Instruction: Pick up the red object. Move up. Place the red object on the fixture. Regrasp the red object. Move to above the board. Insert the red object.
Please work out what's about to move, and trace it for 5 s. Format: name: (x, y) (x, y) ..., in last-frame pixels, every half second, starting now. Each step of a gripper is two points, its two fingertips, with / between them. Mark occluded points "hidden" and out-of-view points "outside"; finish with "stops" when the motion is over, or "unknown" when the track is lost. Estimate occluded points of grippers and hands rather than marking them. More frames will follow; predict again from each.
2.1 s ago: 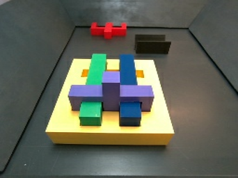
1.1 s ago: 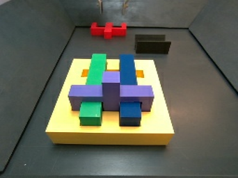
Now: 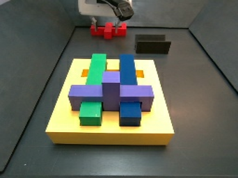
red three-pronged block: (109, 30) (109, 30) (107, 30) (106, 30) (106, 30) (106, 25) (107, 19) (116, 15) (128, 9) (137, 6) (146, 6)
robot gripper: (96, 31)/(116, 33) (96, 34)/(115, 35) (100, 35)/(111, 36) (101, 36)/(109, 36) (100, 36)/(110, 37) (100, 31)/(109, 31) (101, 24)/(111, 25) (110, 20)/(120, 21) (122, 14)/(133, 14) (131, 10)/(143, 10) (141, 7)/(153, 5)

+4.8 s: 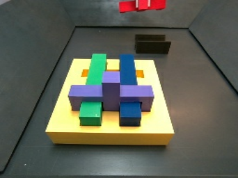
red three-pronged block: (142, 5) (151, 7) (157, 14) (156, 22) (155, 30) (154, 38) stops
robot gripper: (137, 7)/(149, 6) (147, 5)/(159, 4) (154, 13)/(167, 12) (151, 21)/(167, 20) (148, 28)/(167, 28) (144, 36)/(168, 35) (145, 34)/(170, 33) (146, 32)/(171, 31) (146, 29)/(172, 29) (146, 28)/(171, 29) (145, 29)/(170, 30)

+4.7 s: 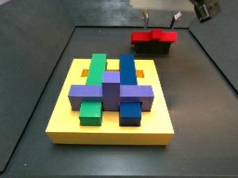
red three-pronged block: (154, 38) (154, 38) (154, 38) (154, 38) (154, 38) (154, 38) (154, 38) (153, 37) (152, 37) (151, 36) (154, 25)
robot gripper: (145, 28)/(171, 29) (144, 30)/(170, 30) (143, 31)/(168, 32) (141, 32)/(167, 33) (140, 35)/(165, 36) (140, 36)/(165, 37) (143, 36)/(163, 37) (145, 35)/(162, 36) (147, 35)/(160, 36) (148, 34)/(159, 35) (151, 22)/(163, 23)

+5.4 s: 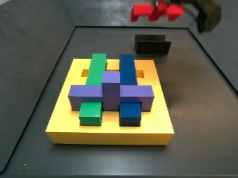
red three-pronged block: (157, 10) hidden hidden hidden hidden (113, 1) (112, 3) (112, 4) (114, 22) (115, 35) (114, 45)
robot gripper: (155, 7)/(168, 8) outside outside outside outside outside outside outside (104, 10)/(125, 11) (105, 26)/(125, 27) (105, 37)/(124, 37)

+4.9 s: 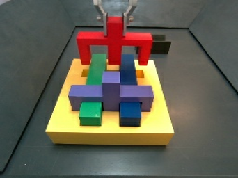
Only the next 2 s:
red three-pronged block: (115, 43) (112, 49) (112, 55) (113, 60) (113, 65)
robot gripper: (106, 36)/(124, 36) (103, 41)/(121, 42) (103, 48)/(121, 49) (104, 53)/(121, 54) (105, 58)/(122, 59)

